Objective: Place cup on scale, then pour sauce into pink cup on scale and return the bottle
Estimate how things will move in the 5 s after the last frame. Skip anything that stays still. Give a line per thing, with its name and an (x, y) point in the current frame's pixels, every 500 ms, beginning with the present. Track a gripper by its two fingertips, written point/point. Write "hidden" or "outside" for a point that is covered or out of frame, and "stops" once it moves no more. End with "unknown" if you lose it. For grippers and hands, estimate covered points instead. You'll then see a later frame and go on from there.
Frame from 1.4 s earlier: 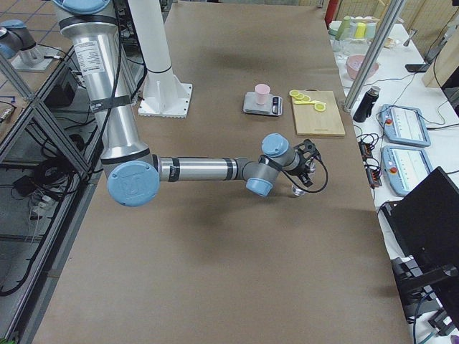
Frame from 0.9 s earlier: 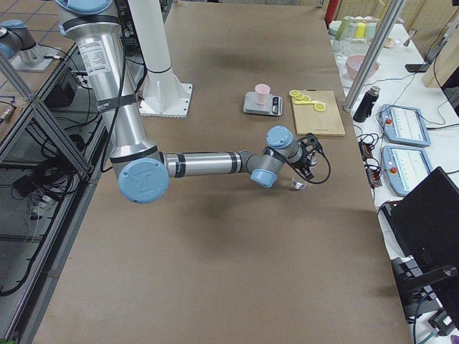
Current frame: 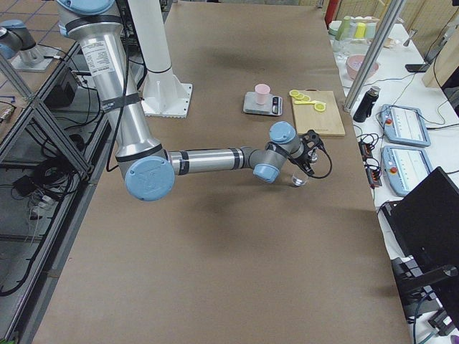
robot's right gripper: (304, 163)/(311, 174) (304, 163)/(311, 173) (304, 162)/(311, 173) (301, 160)/(312, 175) (300, 161)/(311, 176) (293, 162)/(303, 177) (283, 165)/(293, 181) (270, 165)/(280, 182) (273, 172)/(282, 193) (282, 184)/(291, 207) (285, 194)/(292, 218)

